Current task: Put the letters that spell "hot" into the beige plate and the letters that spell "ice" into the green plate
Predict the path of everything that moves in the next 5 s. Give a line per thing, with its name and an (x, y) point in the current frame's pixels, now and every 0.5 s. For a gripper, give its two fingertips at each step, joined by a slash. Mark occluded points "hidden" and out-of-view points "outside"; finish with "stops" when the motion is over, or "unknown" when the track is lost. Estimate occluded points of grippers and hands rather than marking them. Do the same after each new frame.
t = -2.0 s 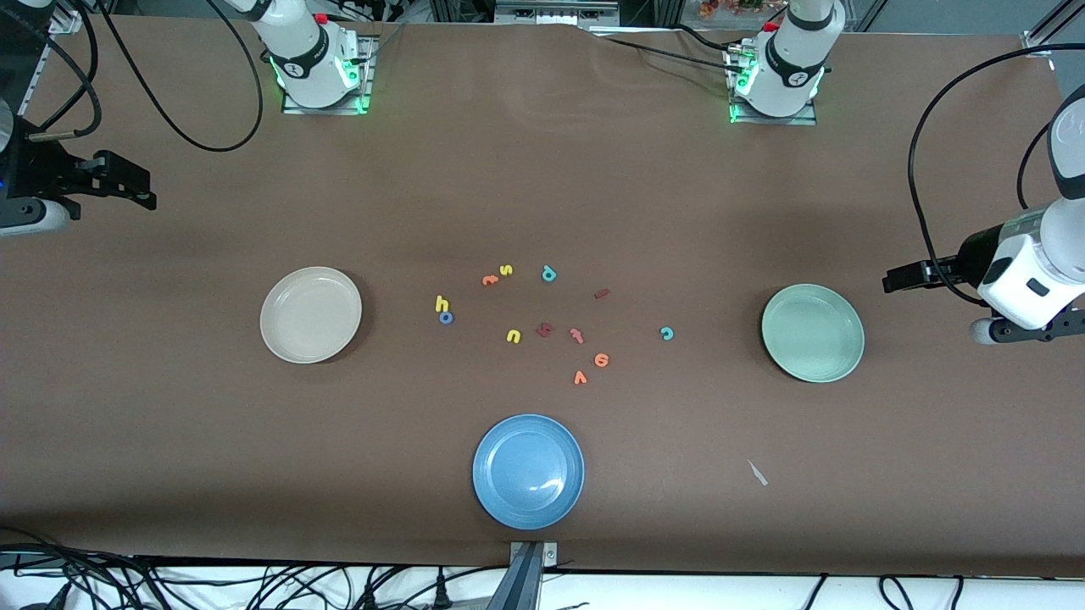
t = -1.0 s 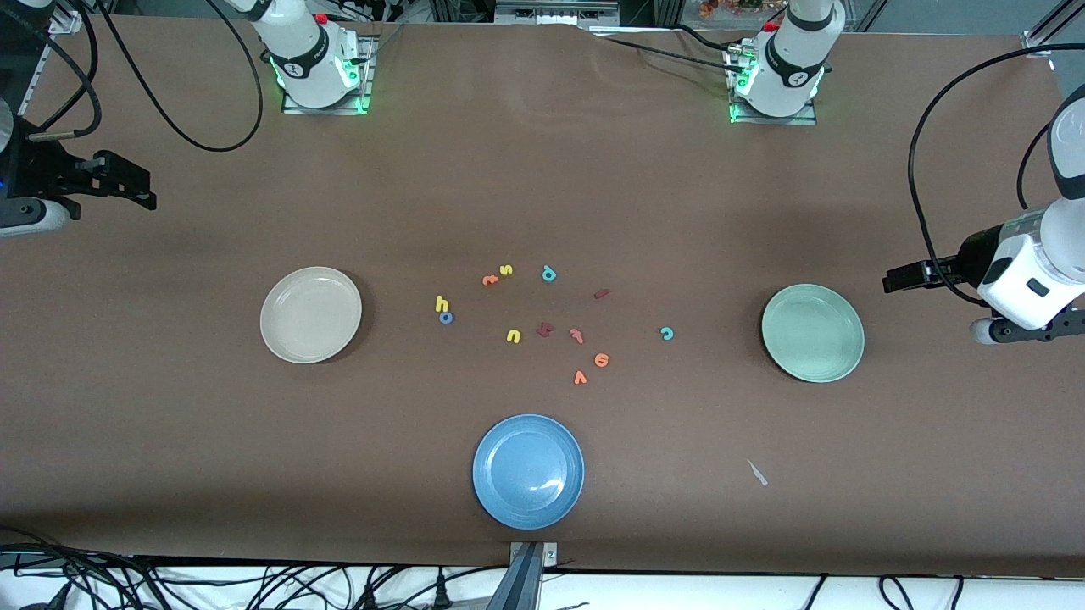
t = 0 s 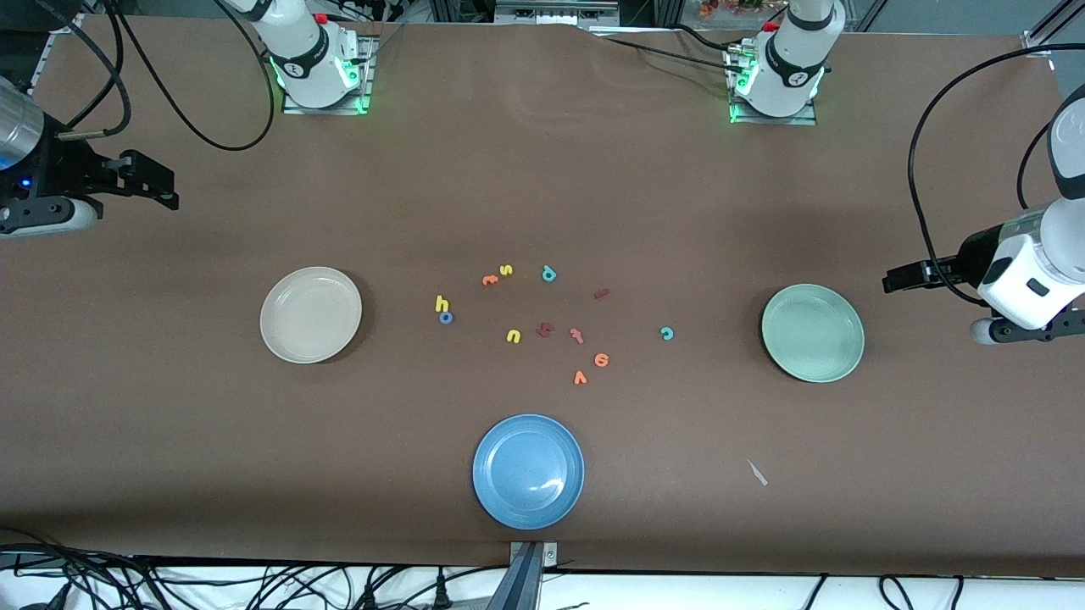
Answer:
robot's left gripper: (886, 285)/(944, 278) (886, 285)/(944, 278) (870, 286)/(928, 279) (765, 307)/(817, 291) (699, 318)/(744, 298) (685, 322)/(725, 301) (661, 338)/(696, 315) (649, 346)/(681, 324) (655, 342)/(668, 333) (662, 342)/(670, 337) (734, 323)/(744, 319)
robot's right gripper: (106, 212)/(174, 204) (118, 211)/(186, 203) (125, 202)/(194, 194) (129, 193)/(196, 185) (190, 222)/(251, 214) (285, 267)/(341, 263) (355, 288)/(404, 281) (393, 293)/(437, 287) (402, 303)/(444, 296) (414, 297)/(455, 293) (422, 300)/(461, 298)

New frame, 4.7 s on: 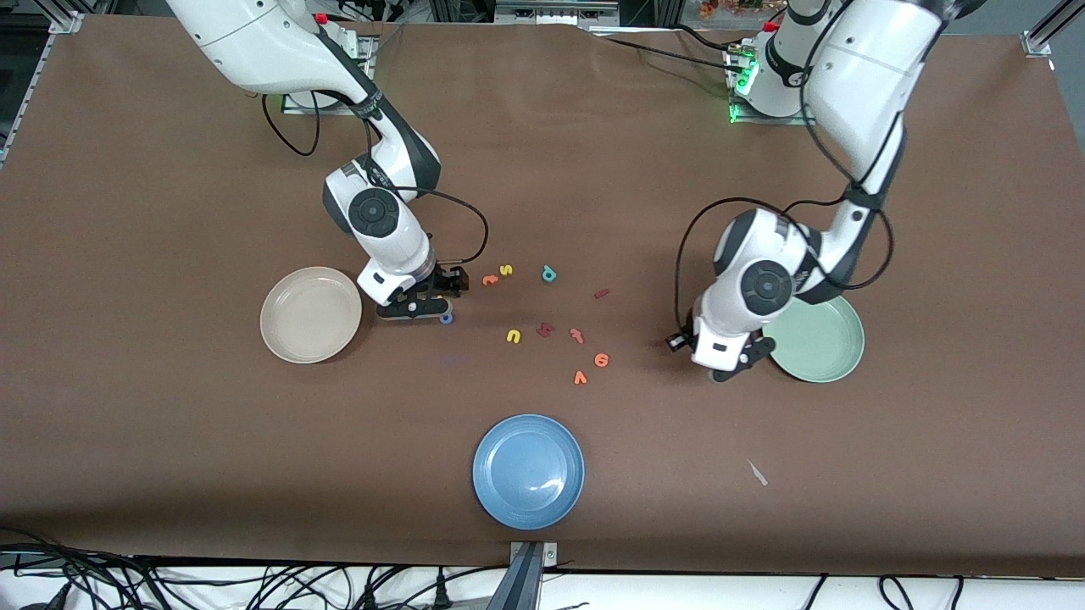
robot's left gripper: (681, 338)/(690, 333) (770, 314)/(780, 310) (779, 312)/(793, 308) (741, 320)/(782, 305) (670, 307)/(708, 282) (597, 280)/(632, 256) (588, 297)/(622, 276) (583, 301)/(615, 283) (586, 300)/(613, 285) (591, 299)/(608, 290) (594, 299)/(606, 293)
robot's right gripper: (416, 297)/(456, 294) (428, 301)/(466, 298) (431, 302)/(463, 300) (437, 306)/(451, 305) (416, 309)/(429, 308) (344, 316)/(357, 313) (291, 316)/(312, 310) (316, 314)/(352, 303) (404, 300)/(440, 292) (428, 311)/(463, 300) (430, 322)/(464, 309)

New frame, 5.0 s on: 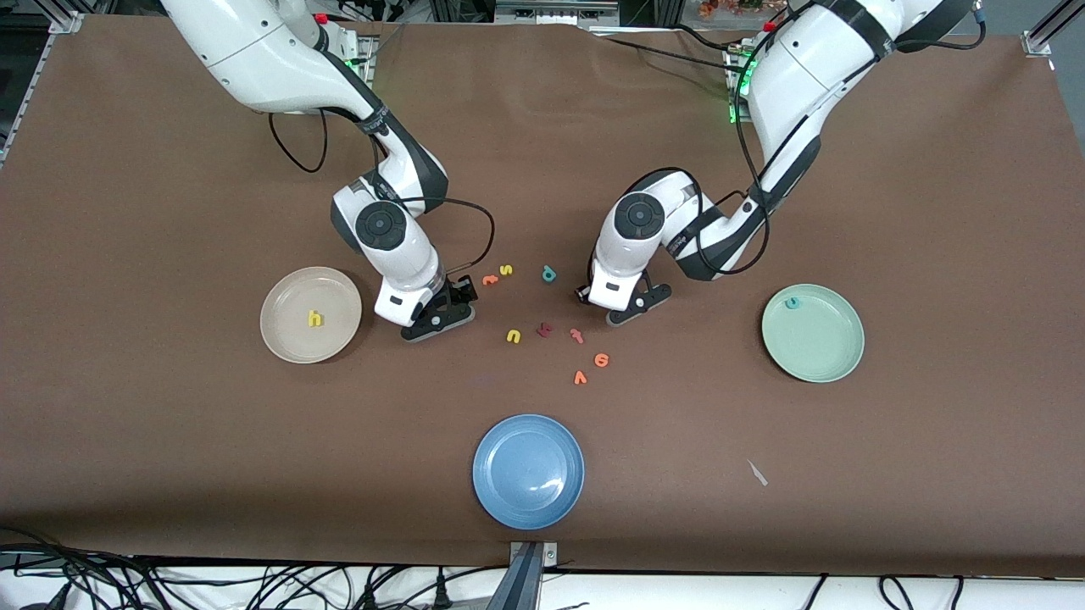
robot's left gripper: (595, 299)/(607, 293) (657, 291)/(670, 284) (790, 306)/(805, 301) (805, 325)/(823, 320) (750, 335)/(790, 316) (675, 333)/(707, 300) (636, 345)/(655, 305) (628, 344)/(643, 302) (617, 356)/(633, 314) (601, 358)/(618, 318) (601, 372)/(616, 333)
robot's right gripper: (430, 322)/(464, 309) (433, 322)/(464, 310) (433, 323)/(461, 311) (435, 324)/(455, 315) (437, 324)/(454, 316) (428, 329)/(440, 324) (348, 333)/(361, 326) (304, 325)/(333, 310) (337, 310)/(377, 300) (398, 285)/(438, 285) (443, 275)/(480, 281)

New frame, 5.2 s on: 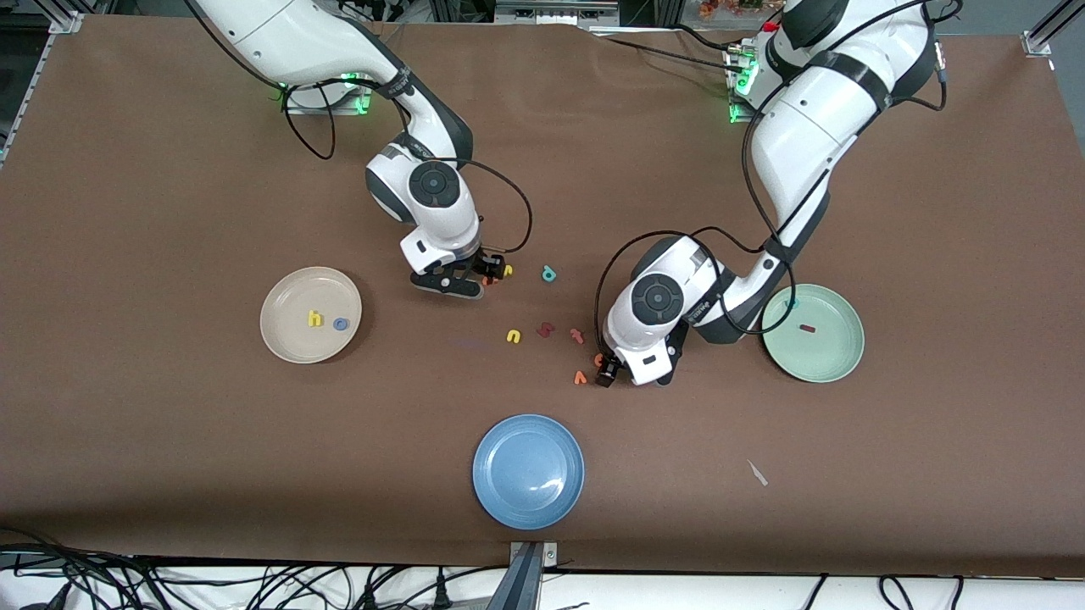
orange letter e: (602, 359) hidden hidden hidden (719, 319) hidden (776, 329) stops
robot's left gripper: (601, 373)/(615, 334) (596, 376)/(609, 339) (595, 369)/(602, 350) (614, 362)/(619, 350) (735, 322)/(746, 313) (776, 319)/(787, 313) (789, 322)/(819, 308) (863, 291)/(919, 268) (866, 279)/(928, 259) (878, 269)/(942, 256) (896, 260)/(960, 246)
robot's right gripper: (452, 273)/(489, 280) (459, 276)/(495, 284) (468, 279)/(498, 285) (480, 284)/(488, 285) (479, 287)/(485, 289) (460, 259)/(493, 267) (461, 244)/(492, 251) (470, 244)/(499, 251) (475, 247)/(495, 252) (482, 250)/(489, 251) (472, 257)/(480, 258)

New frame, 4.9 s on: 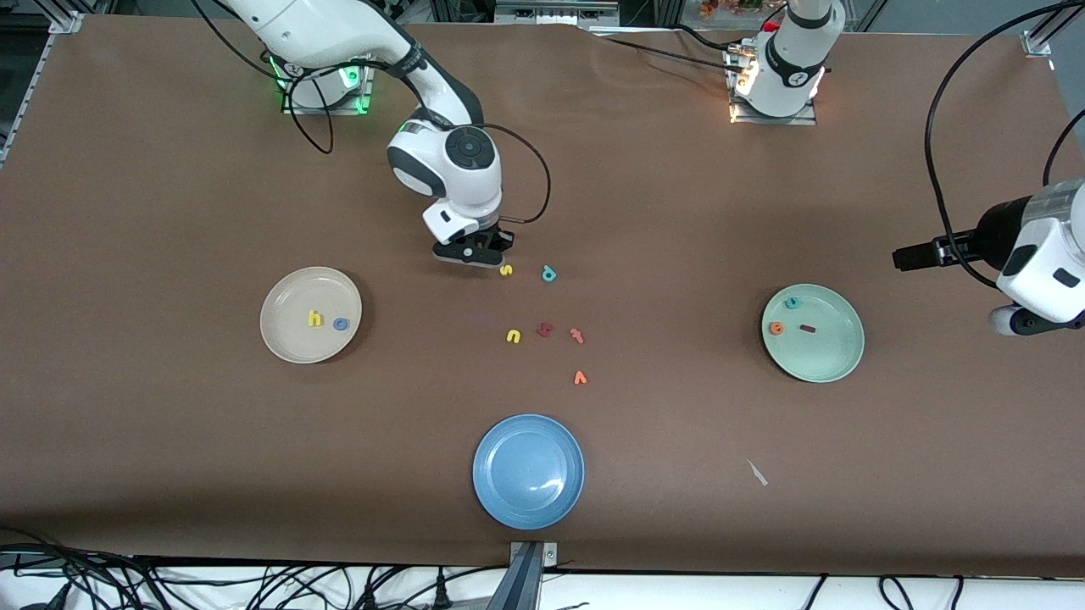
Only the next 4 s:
robot's left gripper: (897, 258)/(961, 244) (885, 268)/(946, 255) stops
robot's right gripper: (477, 255)/(484, 256) (400, 274)/(409, 274) (308, 292)/(317, 290) (303, 291)/(327, 286) (288, 296)/(336, 285) (257, 298)/(311, 291) (167, 244)/(229, 240) (91, 219)/(155, 215) (94, 217)/(159, 211)

